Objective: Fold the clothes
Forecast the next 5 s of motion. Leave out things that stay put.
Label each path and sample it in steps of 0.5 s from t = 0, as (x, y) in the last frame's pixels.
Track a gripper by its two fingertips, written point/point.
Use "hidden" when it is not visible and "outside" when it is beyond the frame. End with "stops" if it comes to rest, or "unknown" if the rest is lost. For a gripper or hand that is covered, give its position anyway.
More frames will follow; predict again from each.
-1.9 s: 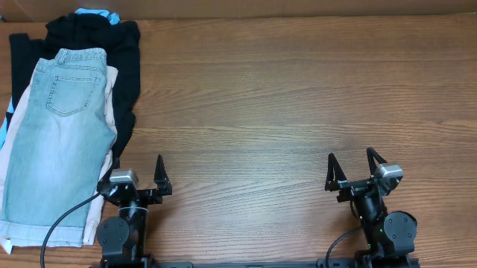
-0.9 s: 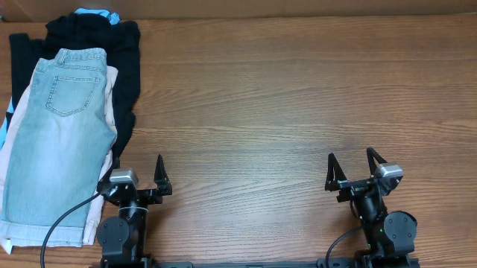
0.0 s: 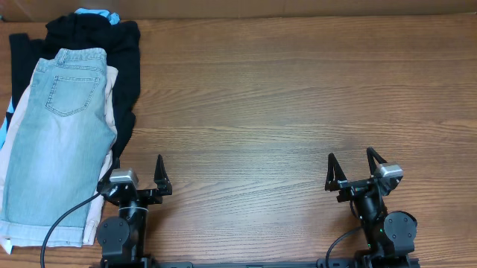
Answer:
robot's left gripper: (121, 162)/(159, 158) (121, 162)/(159, 158) (121, 162)/(159, 158) (121, 162)/(159, 158) (119, 158)/(158, 156) (102, 155)/(149, 156) (90, 120)/(141, 124) (92, 54)/(136, 60) (9, 67)/(55, 62) (26, 88)/(63, 90) (45, 93)/(68, 95)
robot's right gripper: (331, 155)/(367, 149) (331, 155)/(367, 149) (331, 155)/(367, 149) (331, 155)/(367, 149) (331, 153)/(369, 141) (332, 162)/(372, 140) (330, 115)/(370, 98) (290, 80)/(315, 77) (270, 96)/(293, 98) (262, 101)/(288, 100) (262, 100)/(289, 99)

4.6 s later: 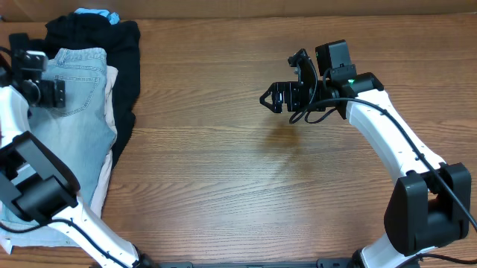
light blue denim shorts: (58, 149) (58, 149) (59, 148) (97, 133) (182, 128) (228, 129) (230, 129) (230, 129) (230, 129) (230, 129) (253, 125)
robot's left gripper: (33, 92)/(69, 94) (48, 93)/(65, 95) (72, 91)/(72, 91) (144, 52)/(144, 52) (284, 82)/(288, 85) (288, 89)/(313, 101) (207, 28)/(242, 37) (184, 60)/(220, 66) (183, 61)/(220, 66) stops
robot's right gripper: (262, 101)/(289, 100) (262, 99)/(289, 98) (262, 98)/(288, 96) (294, 71)/(323, 74) (363, 70)/(394, 85) (379, 68)/(410, 84) (359, 68)/(388, 82) (320, 90)/(347, 101) (322, 97)/(340, 104) (324, 101)/(336, 107) (345, 107)/(346, 108)

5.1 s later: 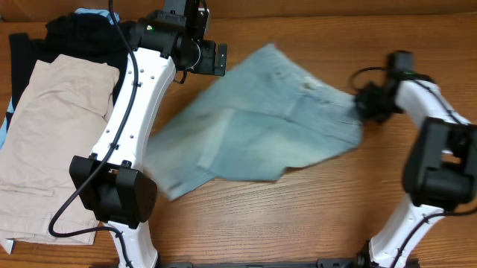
light blue denim shorts: (259, 124) (315, 118) (315, 118) (315, 118) (314, 116) (308, 109) (304, 105) stops
robot's left gripper: (184, 64)/(221, 67) (192, 75)/(227, 77) (224, 107)/(238, 109) (227, 116)/(227, 116) (228, 106)/(228, 106) (214, 77)/(214, 77) (178, 56)/(213, 63) (151, 25)/(197, 33) (159, 39)/(202, 47) (160, 44)/(202, 52) (152, 42)/(194, 49)
robot's right gripper: (364, 113)/(364, 113) (404, 112)/(410, 144) (400, 95)/(413, 126) (405, 88)/(423, 118) (381, 90)/(405, 115) (355, 85)/(382, 105) (323, 55)/(356, 64) (285, 66)/(315, 67) (276, 94)/(292, 92) (283, 93)/(285, 93) (283, 97)/(283, 97)

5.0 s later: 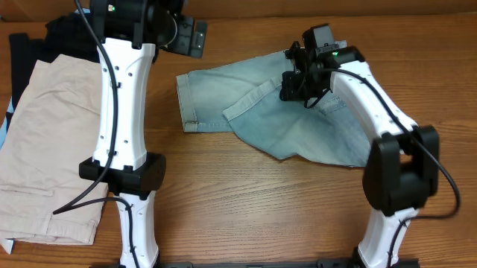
light blue denim shorts: (304, 105) (296, 111) (277, 123) (271, 131) (270, 133) (270, 133) (270, 133) (269, 133) (263, 132) (250, 124) (250, 124)
robot's left gripper: (153, 42)/(195, 49) (148, 42)/(191, 48) (148, 41)/(191, 48) (162, 53)/(202, 59) (177, 113)/(214, 121) (183, 175)/(219, 179) (181, 194)/(215, 196) (192, 182)/(198, 182) (172, 165)/(173, 165) (140, 122)/(176, 122) (128, 133)/(171, 131)
robot's right gripper: (283, 96)/(284, 96) (245, 151)/(245, 151) (206, 221)/(225, 210) (237, 160)/(270, 156) (321, 112)/(359, 122) (319, 96)/(358, 104) (318, 96)/(358, 103) (320, 95)/(360, 102) (321, 95)/(361, 102) (321, 99)/(361, 107) (350, 118)/(393, 138)

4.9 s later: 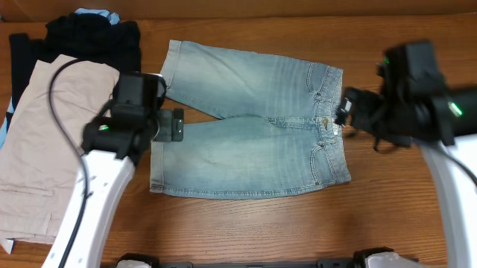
robot's left gripper: (131, 126)/(173, 126) (133, 199)/(167, 175) (147, 208)/(165, 175) (153, 200)/(163, 181) (153, 196)/(161, 181) (153, 196)/(160, 182) (157, 185)/(158, 184) (158, 193)/(158, 193) (158, 189)/(158, 189) (159, 185)/(159, 185) (159, 182)/(159, 182)
robot's right gripper: (342, 114)/(384, 130) (368, 155)/(404, 187) (336, 158)/(365, 186) (334, 157)/(363, 184) (333, 160)/(362, 186) (333, 162)/(363, 188) (332, 164)/(362, 190) (331, 173)/(361, 199) (325, 179)/(349, 201) (328, 177)/(341, 192) (331, 181)/(332, 182)

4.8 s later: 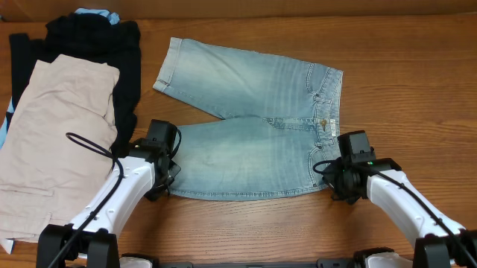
light blue denim shorts: (250, 123) (260, 125) (270, 131) (271, 132) (269, 128) (272, 124) (275, 121) (275, 121) (275, 121) (274, 122) (269, 119)
robot's left gripper: (159, 183)/(159, 183) (156, 167)/(156, 167) (144, 149)/(144, 148) (154, 117)/(154, 117) (182, 87)/(182, 87) (196, 67)/(196, 67) (186, 69)/(216, 54) (178, 81)/(212, 75) (193, 76)/(220, 78) (206, 101)/(207, 101) (193, 113)/(203, 113)
robot's right gripper: (329, 180)/(336, 187) (336, 189)/(337, 190) (356, 191)/(357, 191) (354, 182)/(356, 184) (354, 166)/(355, 167) (367, 149)/(368, 150) (357, 124)/(377, 153) (360, 128)/(389, 156) (343, 151)/(372, 175) (345, 158)/(345, 158) (339, 149)/(339, 149)

